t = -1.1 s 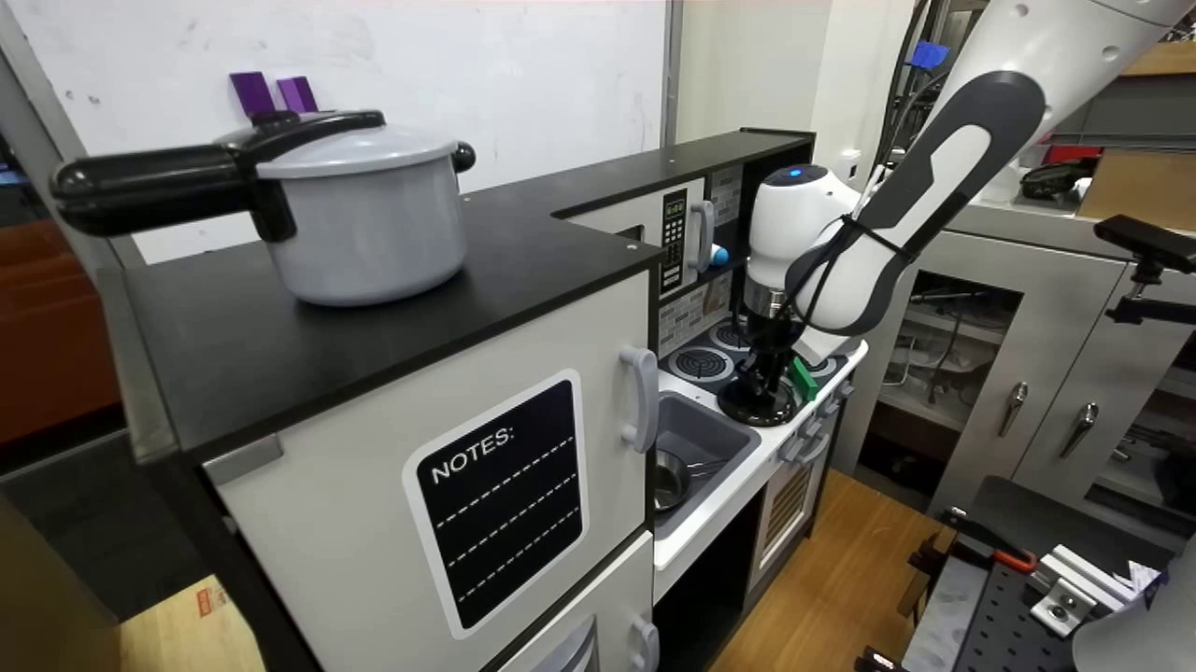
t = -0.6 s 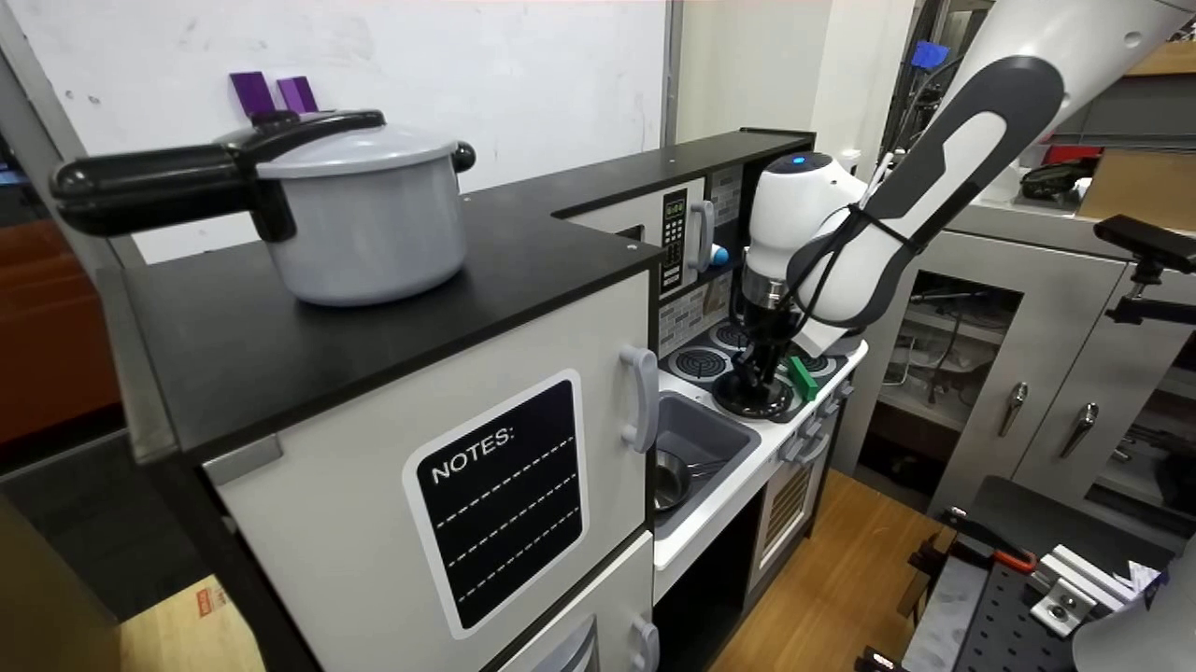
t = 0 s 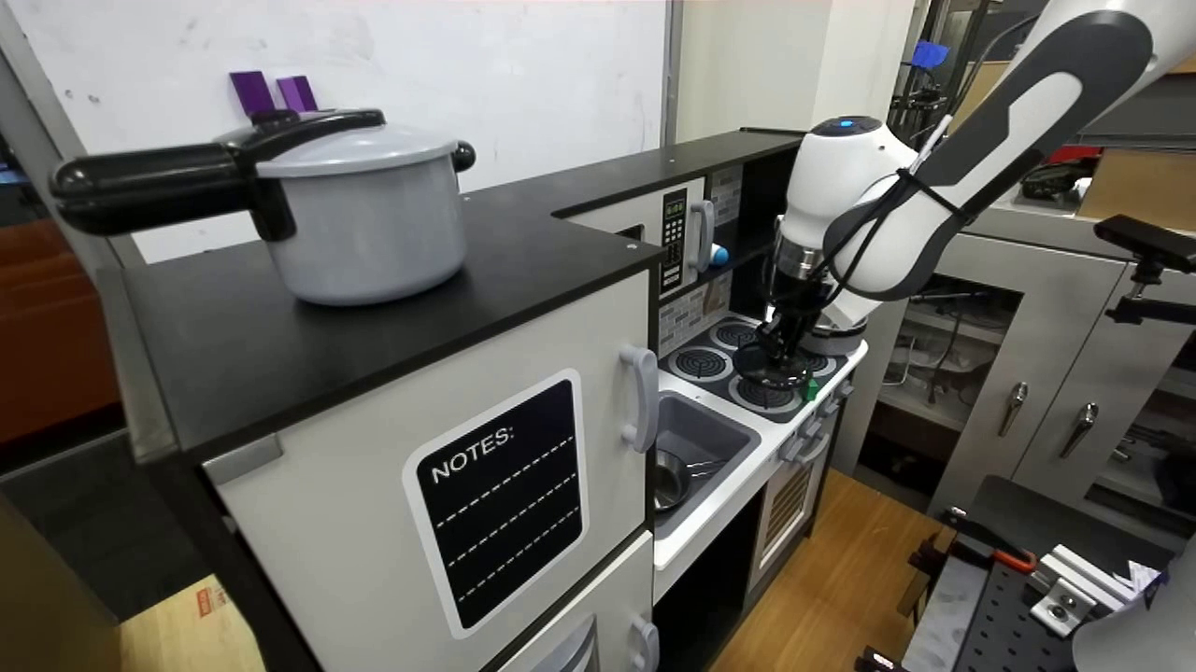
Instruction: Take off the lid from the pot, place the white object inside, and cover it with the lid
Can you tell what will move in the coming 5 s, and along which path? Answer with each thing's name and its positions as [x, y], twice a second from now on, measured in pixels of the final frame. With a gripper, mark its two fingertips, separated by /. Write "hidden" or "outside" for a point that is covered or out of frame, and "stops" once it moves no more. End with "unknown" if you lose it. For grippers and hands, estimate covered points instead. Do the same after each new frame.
black pot lid: [770, 366] [812, 328] [834, 302] [846, 292] [833, 308] stops
gripper: [785, 354]/[774, 363] [830, 311]/[815, 318] [847, 297]/[830, 301] [860, 282]/[841, 284] [845, 301]/[827, 302] [846, 298]/[828, 300] [852, 302]/[834, 304] [847, 294]/[830, 295] [845, 295]/[827, 297] [844, 298]/[825, 301] [862, 293]/[818, 298]

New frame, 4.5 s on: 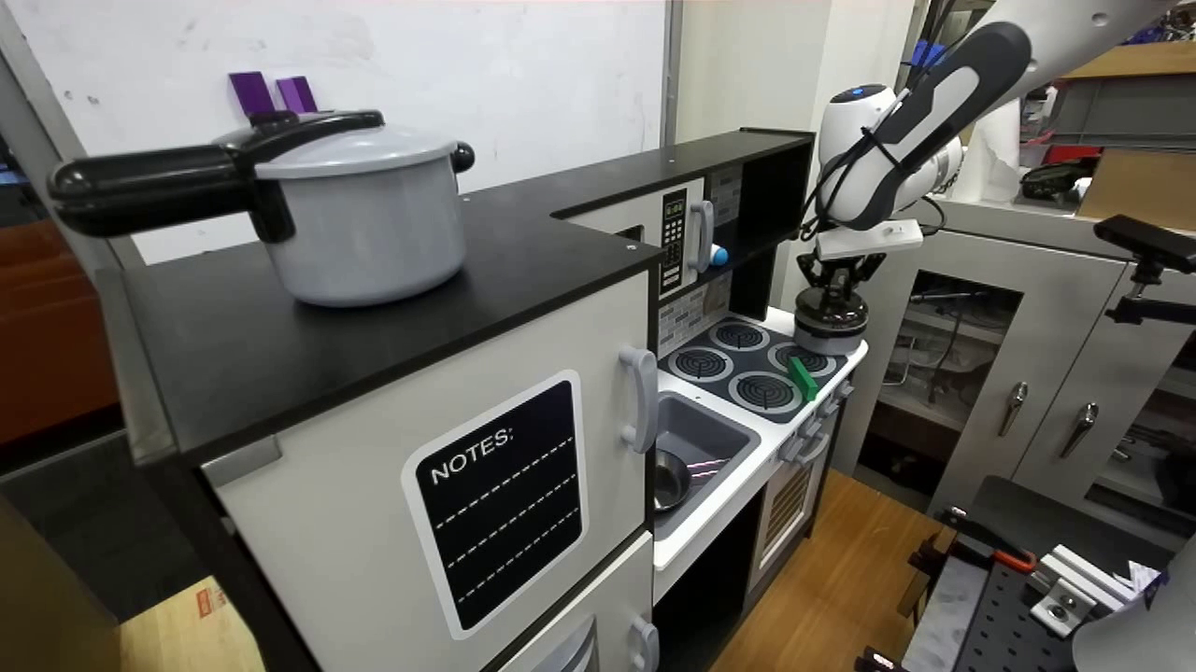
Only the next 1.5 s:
gripper: [843, 298]/[826, 300] [861, 293]/[818, 298] [875, 290]/[823, 298] [880, 337]/[822, 351]

